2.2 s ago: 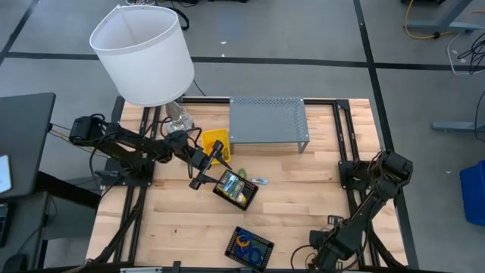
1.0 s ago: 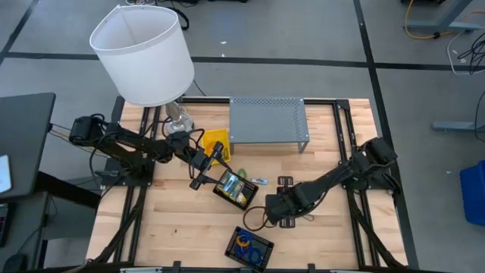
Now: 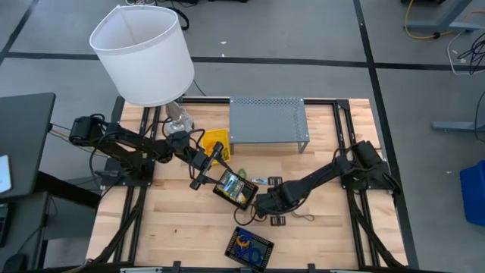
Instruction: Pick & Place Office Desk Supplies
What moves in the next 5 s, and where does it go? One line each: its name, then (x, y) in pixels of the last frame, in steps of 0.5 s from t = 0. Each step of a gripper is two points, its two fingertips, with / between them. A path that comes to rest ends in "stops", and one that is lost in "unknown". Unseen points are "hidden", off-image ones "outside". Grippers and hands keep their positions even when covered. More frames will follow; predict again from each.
orange cord: hidden hidden hidden (242, 164) (235, 158) (231, 160) (231, 163) (230, 163) (222, 154) (215, 146) (214, 146)
robot's left gripper: (232, 172)/(224, 185) (232, 172)/(224, 185) (232, 171)/(224, 185) (236, 164)/(231, 178) (237, 155)/(235, 168) (237, 154)/(236, 165) (235, 167)/(235, 167) (231, 162)/(231, 162) (218, 148)/(218, 148) (215, 141)/(215, 141) (217, 140)/(220, 148)
robot's right gripper: (272, 206)/(271, 198) (271, 205)/(271, 205) (259, 195)/(259, 195) (243, 163)/(243, 163) (237, 156)/(237, 156) (235, 158)/(235, 158) (230, 170)/(230, 170) (235, 192)/(235, 181) (248, 208)/(247, 197) (255, 214)/(254, 204) (257, 214)/(256, 204)

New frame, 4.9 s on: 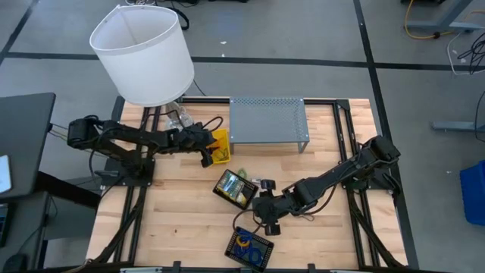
thin dark cord: (299, 212) (299, 212) (299, 212) (299, 212) hidden hidden hidden hidden hidden hidden (210, 170)
robot's left gripper: (217, 141)/(219, 147) (230, 151)/(225, 163) (225, 170)/(217, 182) (213, 154)/(209, 167) (213, 152)/(208, 165) (213, 152)/(209, 165) (213, 152)/(209, 164) (213, 152)/(209, 164) (214, 157)/(208, 169) (215, 159)/(210, 172) (216, 163)/(210, 177)
robot's right gripper: (256, 215)/(255, 204) (275, 213)/(275, 204) (297, 223)/(299, 214) (295, 226)/(296, 217) (293, 217)/(295, 208) (292, 213)/(294, 205) (288, 208)/(288, 208) (270, 201)/(270, 201) (239, 181)/(239, 181) (218, 173)/(218, 173) (211, 172)/(211, 172)

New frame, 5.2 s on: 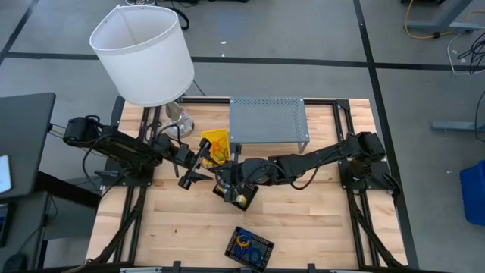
thin dark cord: (210, 170) (215, 170) (220, 170) (222, 167) (218, 160) (214, 153) (213, 150) stops
robot's left gripper: (220, 166)/(213, 179) (223, 171)/(223, 173) (225, 170)/(225, 171) (226, 162)/(226, 162) (217, 145)/(217, 145) (214, 145)/(214, 145) (216, 147)/(216, 147) (215, 145)/(215, 149) (213, 138)/(215, 150) (214, 137)/(216, 149) (209, 137)/(210, 150)
robot's right gripper: (209, 170)/(209, 170) (208, 171)/(208, 171) (213, 179)/(213, 172) (235, 192)/(235, 180) (262, 206)/(263, 195) (263, 207)/(263, 197) (264, 207)/(264, 196) (264, 207)/(264, 197) (265, 209)/(265, 198) stops

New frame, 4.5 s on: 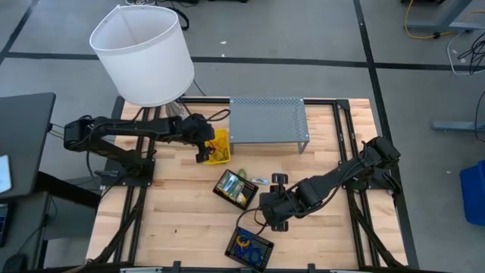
table lamp with white shade: (147, 64) (147, 64) (147, 64) (147, 64) (146, 64) (140, 63) (134, 63) (127, 62) (131, 64) (139, 66) (141, 67)
robot's left gripper: (214, 137)/(216, 149) (209, 137)/(210, 150) (204, 124)/(204, 137) (210, 114)/(203, 123) (217, 119)/(214, 131) (222, 142)/(218, 156) (209, 151)/(206, 165) (208, 156)/(205, 171) (199, 164)/(195, 178) (192, 163)/(187, 178) (190, 157)/(187, 171)

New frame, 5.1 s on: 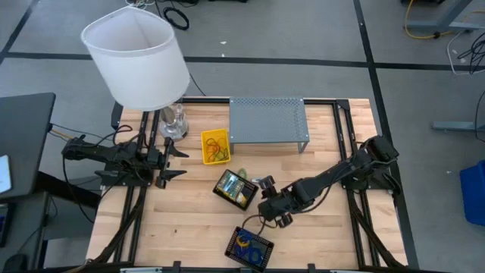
black basket of stationery: (236, 190) (236, 190) (236, 190) (235, 190) (238, 185) (244, 184) (251, 187) (256, 185) (261, 175) (261, 156) (253, 138)
green coiled band: (242, 174) (242, 174) (242, 174) (242, 174) (244, 171) (248, 168) (251, 166) (252, 166) (252, 166) hidden hidden
robot's left gripper: (190, 157)/(187, 171) (190, 155)/(188, 169) (190, 154)/(189, 168) (189, 161)/(184, 175) (186, 170)/(178, 184) stops
robot's right gripper: (266, 207)/(262, 198) (258, 199)/(253, 191) (256, 201)/(250, 193) (252, 203)/(246, 196) (249, 198)/(249, 198) (252, 196)/(252, 196) (257, 204)/(257, 203) (259, 205)/(259, 204) (265, 196)/(265, 196) (261, 173)/(261, 173) (255, 157)/(255, 157)

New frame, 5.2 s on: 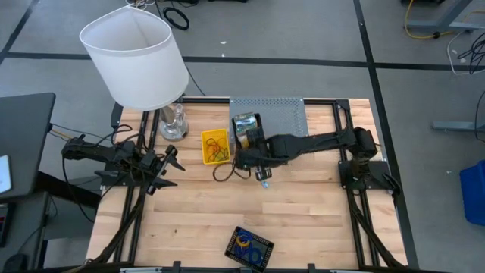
black basket of stationery: (249, 133) (246, 117) (242, 118) (242, 118) stops
robot's right gripper: (251, 150)/(251, 150) (247, 134)/(247, 133) (242, 136)/(242, 136) (244, 135)/(244, 133) (245, 137)/(244, 128) (243, 142)/(242, 133) (241, 170)/(239, 159) (253, 176)/(252, 168) stops

